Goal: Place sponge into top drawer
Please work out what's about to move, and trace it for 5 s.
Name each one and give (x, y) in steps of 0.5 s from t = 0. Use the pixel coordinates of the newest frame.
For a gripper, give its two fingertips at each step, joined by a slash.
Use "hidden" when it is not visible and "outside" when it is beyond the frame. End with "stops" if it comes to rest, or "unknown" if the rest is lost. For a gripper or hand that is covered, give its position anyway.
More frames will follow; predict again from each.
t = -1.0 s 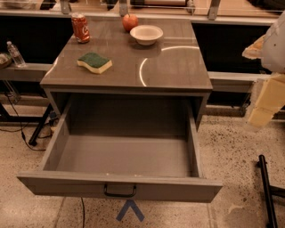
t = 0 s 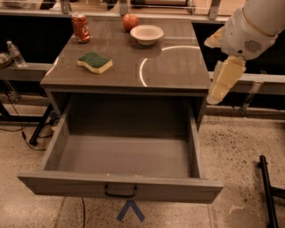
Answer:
green and yellow sponge: (94, 63) (94, 63) (94, 63) (94, 63) (94, 63) (94, 63) (94, 63) (94, 63) (94, 64) (98, 66) (110, 76)
robot gripper with yellow fingers: (212, 102)/(205, 43) (173, 90)/(173, 36) (149, 84)/(155, 30) (138, 86)/(151, 39) (120, 84)/(138, 45) (106, 80)/(126, 48) (94, 77)/(114, 49) (87, 73)/(104, 51) (89, 69)/(99, 55) (96, 71)/(105, 57) (110, 83)/(116, 67)

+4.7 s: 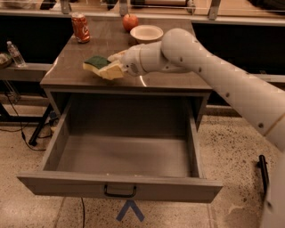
green and yellow sponge: (102, 68) (114, 81) (120, 99) (123, 120) (124, 130) (125, 134) (126, 138) (131, 139) (136, 141) (140, 142) (140, 142)
robot gripper with yellow fingers: (100, 73)/(108, 59) (115, 89)/(120, 71) (122, 108)/(125, 89) (125, 130)/(126, 109) (126, 138)/(127, 119) (126, 141)/(127, 123) (127, 144)/(127, 127) (133, 145)/(134, 129) (142, 152)/(148, 122) (155, 155)/(169, 112) (179, 142)/(199, 98)

